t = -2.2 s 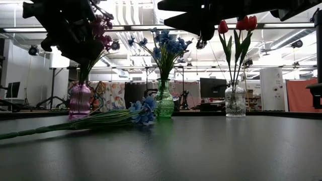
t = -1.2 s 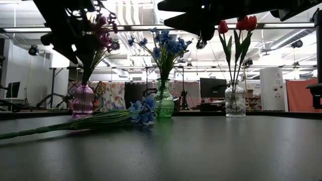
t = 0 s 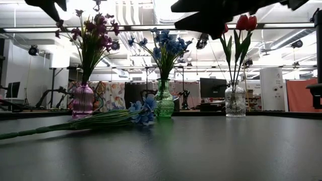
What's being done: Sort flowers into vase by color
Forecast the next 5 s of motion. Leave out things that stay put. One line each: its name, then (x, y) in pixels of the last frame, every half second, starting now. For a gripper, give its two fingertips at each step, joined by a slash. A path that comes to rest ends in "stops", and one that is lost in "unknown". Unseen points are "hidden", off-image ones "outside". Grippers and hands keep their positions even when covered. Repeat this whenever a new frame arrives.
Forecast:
blue flower bunch: (101, 119) (101, 119) (101, 119) (101, 119) (102, 120) (102, 121) (105, 121) (122, 117) (144, 95) (161, 55) (177, 16)
left gripper: (58, 22)/(66, 11) (55, 42)/(61, 22) (74, 114)/(78, 110) (95, 134)/(83, 124) (101, 133)/(94, 126) (104, 134)/(97, 127) (102, 134)/(98, 129) (100, 130)/(96, 126) (116, 114)/(112, 110) outside outside
right gripper: (175, 25)/(171, 8) (233, 54)/(231, 1) (262, 79)/(251, 50) (259, 75)/(249, 48) (252, 62)/(248, 43) (242, 47)/(240, 32) (236, 34)/(235, 20) (246, 56)/(240, 31) (249, 57)/(242, 31) (256, 52)/(246, 22) (263, 47)/(250, 13)

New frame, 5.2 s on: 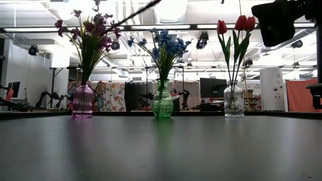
blue flower bunch: (184, 0) hidden hidden (170, 0) (169, 0) (175, 0) (183, 0) (189, 0) (190, 0) (203, 3) (195, 4)
left gripper: outside outside outside outside (174, 0)/(171, 0) outside (189, 0)/(187, 0) (190, 0)/(188, 0) (191, 0)/(188, 0) (164, 6)/(158, 0) (147, 17)/(142, 12)
right gripper: (266, 45)/(252, 9) (264, 35)/(250, 5) (249, 36)/(254, 17) (238, 27)/(254, 13) (225, 15)/(236, 1) (211, 6)/(219, 0) (199, 0)/(206, 0) (189, 0)/(195, 0) (187, 0)/(190, 0) (193, 11)/(195, 8) (185, 19)/(187, 16)

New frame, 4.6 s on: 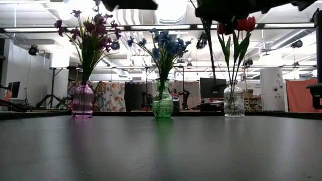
blue flower bunch: (206, 4) (192, 4) (183, 9) (178, 20) (176, 25) (174, 32) (171, 39) (170, 44) (171, 47) stops
left gripper: (157, 7)/(151, 0) (145, 20)/(140, 15) (130, 37)/(127, 34) (126, 41)/(124, 38) (126, 41)/(124, 38) (126, 41)/(124, 38) (126, 41)/(124, 38) (126, 41)/(124, 38) (127, 41)/(124, 38) (120, 22)/(118, 19) outside
right gripper: (195, 14)/(196, 10) (183, 21)/(185, 18) (173, 26)/(177, 23) (170, 33)/(174, 31) (169, 36)/(174, 34) (168, 39)/(173, 37) (166, 44)/(170, 42) (166, 46)/(172, 39) (170, 41)/(180, 22) (178, 24)/(190, 6) outside

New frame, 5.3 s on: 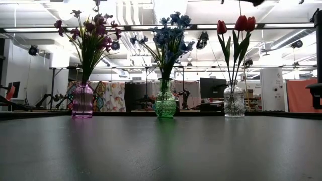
left gripper: outside outside outside (82, 51)/(81, 47) (80, 43)/(78, 40) (81, 48)/(80, 45) (83, 57)/(82, 55) stops
right gripper: outside outside outside (237, 21)/(250, 10) (247, 20)/(259, 11) (251, 20)/(263, 12) (249, 25)/(259, 16) stops

